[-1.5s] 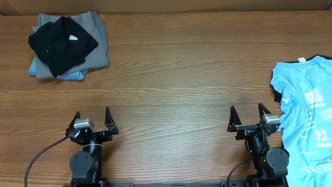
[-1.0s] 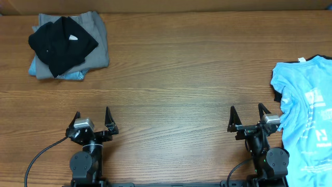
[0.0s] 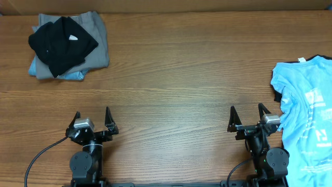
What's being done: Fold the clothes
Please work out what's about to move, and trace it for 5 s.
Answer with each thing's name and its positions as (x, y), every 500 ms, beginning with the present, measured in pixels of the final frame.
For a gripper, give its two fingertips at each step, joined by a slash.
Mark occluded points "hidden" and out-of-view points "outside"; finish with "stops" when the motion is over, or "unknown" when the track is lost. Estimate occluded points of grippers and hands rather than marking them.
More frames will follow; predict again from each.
light blue printed t-shirt: (308, 118) (308, 118) (308, 118) (308, 118) (308, 118) (308, 118) (308, 118) (308, 118) (308, 118) (305, 116) (285, 112)
robot's left gripper: (79, 113)/(106, 108) (78, 113)/(105, 107) (72, 106)/(103, 102) (68, 68)/(102, 70) (85, 54)/(116, 59) (92, 58)/(120, 62) (96, 62)/(123, 65) (99, 65)/(125, 67) (100, 67)/(125, 68) (100, 67)/(125, 68) (71, 50)/(101, 48)
robot's right gripper: (232, 107)/(258, 104) (232, 107)/(258, 104) (232, 106)/(256, 100) (233, 83)/(259, 84) (225, 70)/(250, 75) (276, 66)/(297, 84) (275, 83)/(290, 95) (280, 85)/(291, 94) (284, 92)/(284, 92) (305, 64)/(306, 64) (230, 25)/(231, 25)

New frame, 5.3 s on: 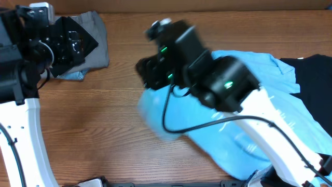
light blue printed t-shirt: (240, 112) (233, 116) (228, 118) (228, 118) (228, 118) (224, 116) (204, 106) (196, 102) stops
black t-shirt: (306, 106) hidden hidden hidden hidden hidden (280, 96) stops
robot's left gripper: (46, 42)/(80, 39) (89, 42)/(118, 45) (156, 57)/(173, 65) (166, 72)/(179, 79) (169, 75)/(175, 78) (158, 78)/(158, 78) (96, 59)/(103, 58) (108, 53)/(115, 53) (133, 41)/(153, 44) (140, 42)/(161, 46) (140, 40)/(161, 45)
robot's right gripper: (137, 70)/(154, 63) (186, 38)/(209, 37) (224, 40)/(247, 44) (228, 46)/(251, 50) (229, 50)/(252, 54) (234, 51)/(258, 56) (237, 50)/(262, 56) (278, 49)/(300, 66) (280, 58)/(296, 70) (311, 72)/(325, 87) (312, 78)/(325, 90)

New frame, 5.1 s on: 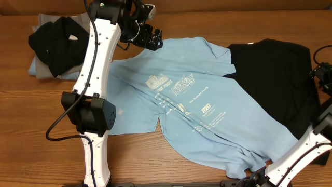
light blue printed t-shirt: (196, 102) (196, 102) (214, 97) (228, 95) (228, 95) (228, 95) (228, 95) (228, 95) (233, 94) (222, 96) (177, 91)
black t-shirt: (280, 96) (280, 96) (304, 95) (312, 94) (312, 94) (312, 94) (312, 94) (312, 94) (306, 94) (293, 94) (281, 94)
robot's left gripper: (140, 40)/(161, 45) (140, 41)/(161, 45) (140, 42)/(161, 46) (144, 41)/(165, 47) (158, 42)/(178, 54) (159, 57)/(175, 66) (161, 60)/(173, 66) (166, 68)/(166, 69) (160, 44)/(160, 44) (130, 43)/(130, 43) (77, 35)/(78, 35)
robot's right gripper: (312, 78)/(324, 90) (315, 86)/(315, 86) outside outside outside (297, 20)/(304, 28) (294, 24)/(301, 31) (294, 25)/(301, 33) (296, 27)/(304, 34) (296, 27)/(305, 35) (293, 42)/(303, 51)

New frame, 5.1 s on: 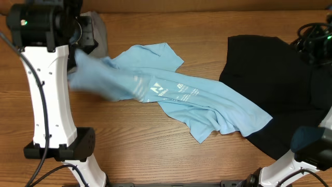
light blue printed t-shirt: (169, 89) (167, 91) (168, 91) (193, 100) (193, 100) (193, 100) (185, 97) (177, 94) (169, 94) stops
black t-shirt: (279, 95) (279, 95) (279, 95) (290, 106) (290, 106) (290, 106) (290, 106) (290, 106) (291, 107) (291, 111) (291, 111)
robot's left gripper: (76, 38)/(77, 38) (72, 40)/(80, 40) (90, 40)/(101, 41) (102, 42)/(116, 43) (156, 50)/(169, 57) (165, 50)/(181, 61) (167, 56)/(167, 56) (109, 25)/(109, 25) (90, 28)/(97, 27) (71, 20)/(100, 18) (79, 33)/(108, 31)
robot's right gripper: (289, 48)/(298, 57) (274, 94)/(274, 95) (287, 116)/(287, 116) outside outside (322, 53)/(327, 62) (316, 65)/(321, 74) (286, 99)/(290, 108) (277, 128)/(278, 133) (314, 122)/(315, 129) (255, 92)/(259, 97)

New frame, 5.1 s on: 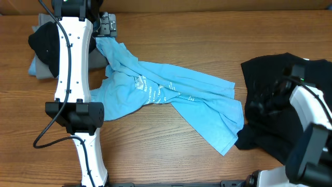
black t-shirt: (291, 111) (295, 113) (297, 115) (298, 118) (302, 122) (308, 131) (308, 131) (308, 131) (309, 130) (310, 131) (310, 133)
robot's left gripper: (80, 34)/(109, 32) (80, 34)/(109, 32) (80, 33)/(109, 31) (82, 33)/(111, 31) (83, 34)/(111, 32) (83, 33)/(111, 32) (83, 33)/(112, 31) (83, 31)/(112, 30) (83, 32)/(112, 31) (83, 32)/(112, 31) (86, 46)/(115, 45)
robot's right gripper: (252, 103)/(256, 108) (272, 126)/(275, 131) outside (264, 80)/(271, 87) (295, 104)/(300, 111) (316, 101)/(320, 110) (271, 104)/(276, 112) (255, 140)/(261, 149) (294, 151)/(296, 162) (317, 128)/(319, 141) (251, 89)/(261, 99)

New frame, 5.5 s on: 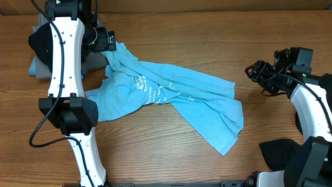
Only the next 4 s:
light blue printed t-shirt: (169, 94) (169, 94) (169, 94) (180, 80) (183, 77) (183, 77) (183, 77) (189, 78) (196, 79)
robot's left gripper: (88, 56)/(114, 51) (94, 54)/(120, 51) (94, 53)/(120, 50) (96, 51)/(122, 48) (96, 50)/(122, 48) (95, 51)/(121, 49) (95, 49)/(121, 49) stops
robot's right gripper: (246, 68)/(258, 77) (223, 80)/(234, 87) (226, 82)/(227, 83) outside/(301, 16) (270, 33)/(286, 50) (249, 87)/(267, 102) (225, 129)/(242, 144) (233, 143)/(233, 143) (284, 123)/(284, 123)

